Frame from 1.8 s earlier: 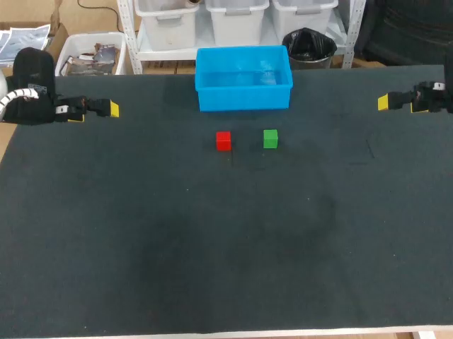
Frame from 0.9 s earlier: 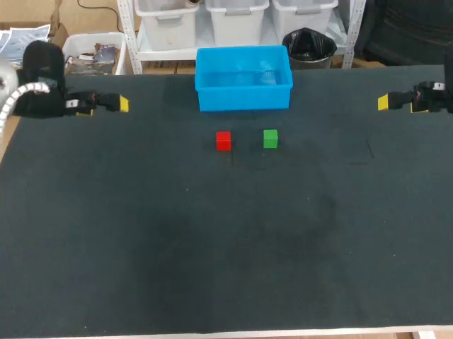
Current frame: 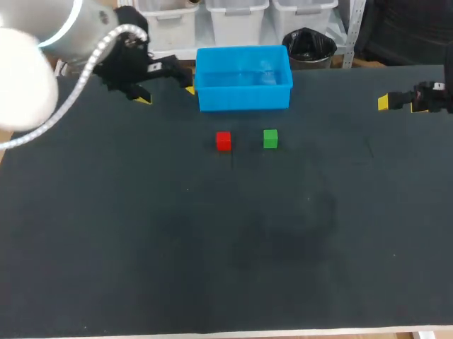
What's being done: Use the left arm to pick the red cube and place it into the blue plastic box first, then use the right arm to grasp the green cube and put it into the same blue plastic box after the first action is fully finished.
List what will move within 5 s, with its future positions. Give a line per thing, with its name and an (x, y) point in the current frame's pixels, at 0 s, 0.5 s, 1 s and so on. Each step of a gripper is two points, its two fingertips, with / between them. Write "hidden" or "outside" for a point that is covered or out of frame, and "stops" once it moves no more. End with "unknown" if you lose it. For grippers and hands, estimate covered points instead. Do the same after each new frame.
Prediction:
robot's left gripper: (149, 100)/(190, 91) (153, 96)/(196, 91) (153, 99)/(198, 96) (179, 99)/(224, 95) (188, 98)/(231, 96) (189, 94)/(233, 91) (188, 110)/(231, 108) (196, 125)/(236, 123) (197, 139)/(236, 138) (198, 147)/(236, 145) (209, 147)/(227, 146)

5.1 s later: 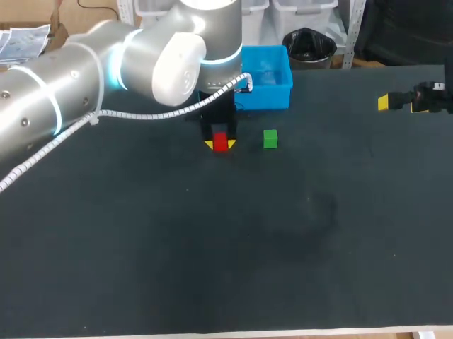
red cube: (220, 142) (220, 117) (217, 75) (211, 65) (207, 54) (212, 41) (216, 38) (217, 43) (222, 64) hidden hidden
robot's left gripper: (212, 147)/(225, 146) (210, 122)/(224, 122) (208, 80)/(223, 79) (205, 76)/(220, 75) (199, 59)/(213, 55) (209, 45)/(222, 41) (214, 40)/(226, 34) (215, 48)/(226, 43) (215, 55)/(226, 50) (207, 58)/(237, 43) (214, 49)/(246, 36)

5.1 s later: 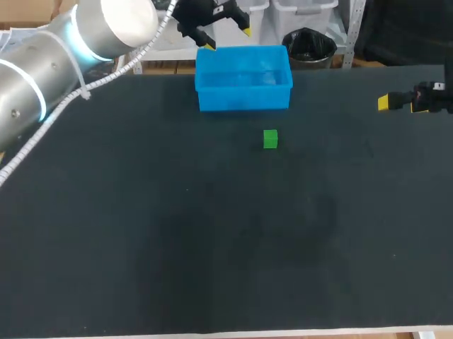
robot's left gripper: (214, 47)/(247, 35) (206, 52)/(241, 43) (201, 62)/(237, 54) (202, 55)/(236, 51) (195, 59)/(222, 69) (183, 80)/(201, 95) (178, 91)/(195, 106) (176, 93)/(193, 110) stops
robot's right gripper: (380, 105)/(411, 108) (380, 105)/(411, 108) (380, 105)/(411, 108) (380, 105)/(411, 108) (380, 105)/(411, 108) (380, 105)/(411, 108) (380, 105)/(411, 108) (380, 105)/(411, 108) (380, 105)/(411, 108) (354, 113)/(385, 111) (324, 108)/(358, 107)

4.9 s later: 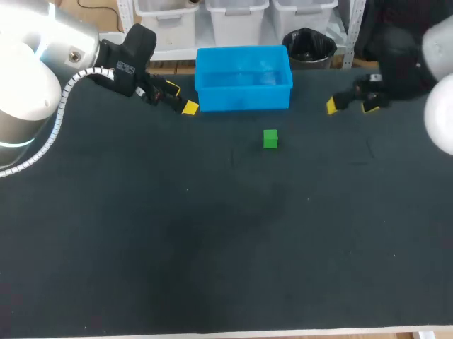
robot's right gripper: (330, 109)/(363, 108) (296, 104)/(331, 104) (272, 100)/(308, 98) (274, 104)/(310, 102) (273, 106)/(312, 101) (257, 105)/(297, 99) (255, 103)/(295, 97) (256, 103)/(296, 97) (259, 110)/(299, 105) (253, 117)/(293, 114) (253, 130)/(292, 126)

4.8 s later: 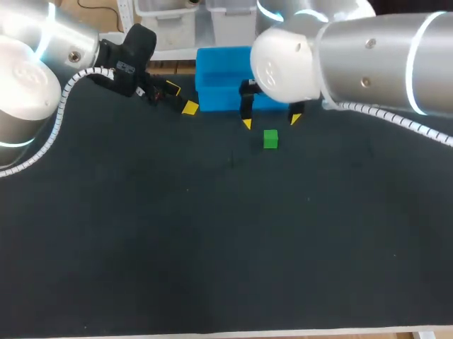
green cube: (270, 139) (270, 139) (270, 139) (270, 139) (271, 139) (271, 138) (275, 121) (279, 100) (280, 81) (281, 66) (282, 54)
robot's right gripper: (251, 125)/(290, 121) (255, 134)/(294, 129) (253, 138)/(291, 132) (254, 140)/(291, 134) (254, 143)/(290, 138) (262, 144)/(281, 141) (268, 134)/(281, 132) (272, 105)/(286, 103) (271, 87)/(285, 85) (272, 69)/(285, 67) (274, 58)/(285, 56)

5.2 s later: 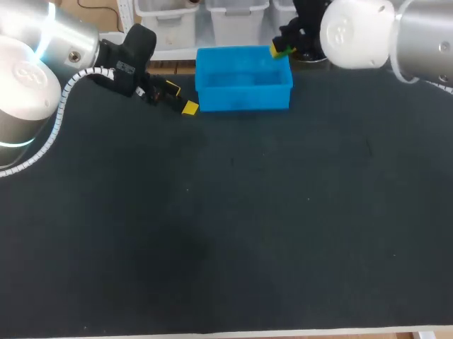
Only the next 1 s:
green cube: (282, 49) (277, 52) (272, 54)
robot's right gripper: (273, 53)/(283, 52) (268, 55)/(276, 53) (263, 57)/(271, 55)

